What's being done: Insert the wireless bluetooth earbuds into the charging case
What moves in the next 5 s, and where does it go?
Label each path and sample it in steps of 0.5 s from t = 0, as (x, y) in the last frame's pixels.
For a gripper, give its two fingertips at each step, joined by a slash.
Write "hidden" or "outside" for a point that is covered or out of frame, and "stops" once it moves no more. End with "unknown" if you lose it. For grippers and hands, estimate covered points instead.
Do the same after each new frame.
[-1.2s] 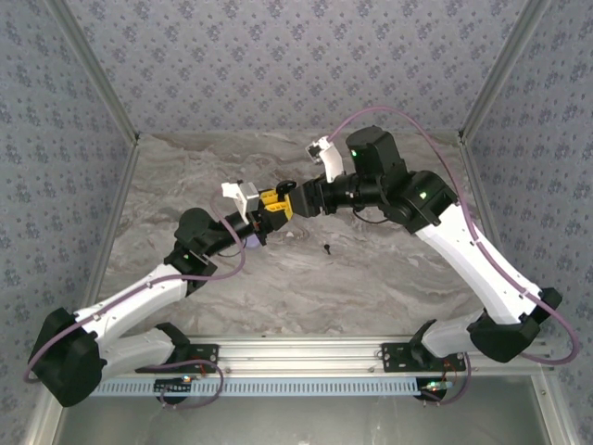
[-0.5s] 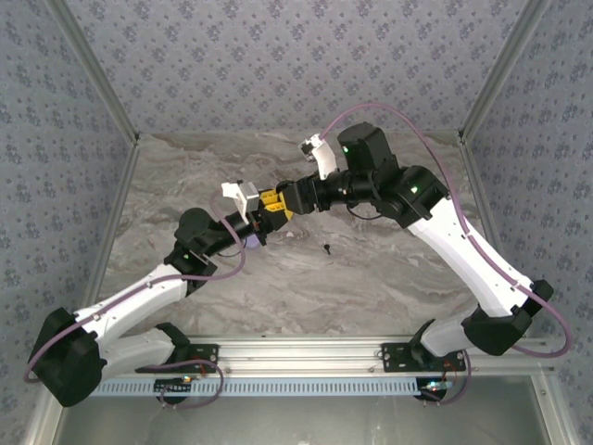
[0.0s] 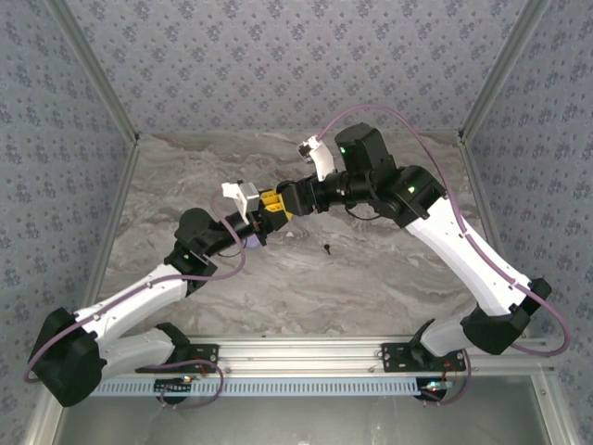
black charging case: (286, 190) (286, 190) (276, 196) (269, 200) (267, 200) (267, 200) (268, 200) (275, 201) stops
robot's left gripper: (290, 196)/(293, 201) (290, 196)/(294, 201) (286, 197)/(289, 202) (271, 204)/(275, 209) (268, 205)/(273, 209) (268, 205)/(273, 209) (269, 204)/(274, 209) (278, 206)/(282, 211) stops
robot's right gripper: (280, 199)/(293, 192) (279, 200)/(291, 193) (303, 197)/(318, 189) (328, 227)/(342, 224) (324, 246)/(335, 243) (322, 248)/(331, 245) (323, 237)/(329, 235) (313, 187)/(319, 185) (284, 193)/(290, 190) (280, 194)/(286, 192) (279, 196)/(286, 193)

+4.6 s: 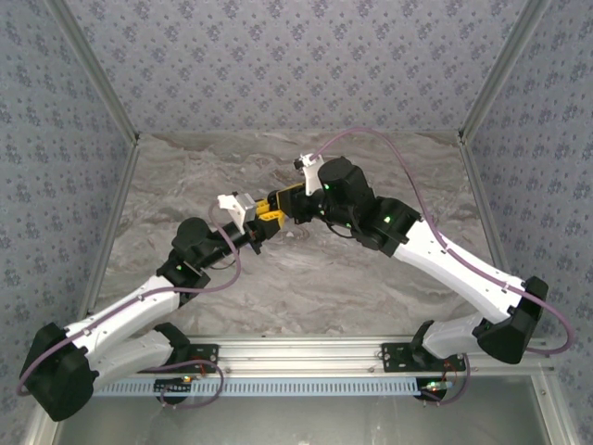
black charging case: (277, 200) (277, 200) (277, 200) (278, 200) (282, 204) (285, 214) (288, 228) (291, 242) stops
robot's left gripper: (280, 205)/(284, 210) (280, 205)/(284, 210) (281, 206)/(285, 211) (283, 207)/(286, 212) (284, 207)/(288, 212) (281, 210)/(285, 215) (280, 238)/(285, 239) (287, 240)/(294, 240) (271, 226)/(288, 228) (190, 203)/(224, 202) (162, 225)/(196, 220)
robot's right gripper: (279, 195)/(285, 192) (277, 197)/(287, 193) (285, 191)/(308, 178) (267, 214)/(285, 201) (273, 216)/(287, 197) (312, 206)/(342, 192) (362, 197)/(393, 201) (365, 199)/(395, 204) (370, 200)/(402, 205) (404, 225)/(438, 232) (393, 219)/(425, 220)

